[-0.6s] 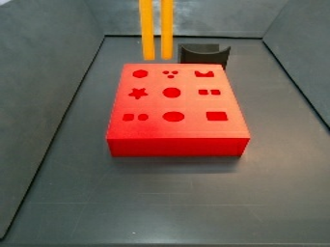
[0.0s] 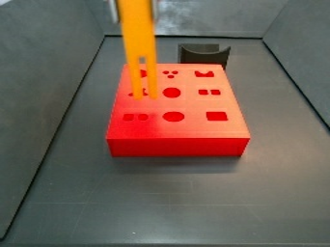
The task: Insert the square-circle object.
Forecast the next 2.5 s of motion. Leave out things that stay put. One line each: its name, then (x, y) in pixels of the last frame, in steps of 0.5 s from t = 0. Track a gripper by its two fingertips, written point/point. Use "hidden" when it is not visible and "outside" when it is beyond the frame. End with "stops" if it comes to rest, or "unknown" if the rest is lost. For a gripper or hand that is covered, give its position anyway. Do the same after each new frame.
orange two-pronged peg: (139, 41) (124, 60) (123, 67) (126, 68) (126, 75) (126, 81)
robot gripper: (117, 23)/(155, 21) (101, 45)/(138, 43) (102, 53)/(138, 51) (106, 55)/(141, 54) (107, 64)/(141, 64) (108, 73)/(140, 74)

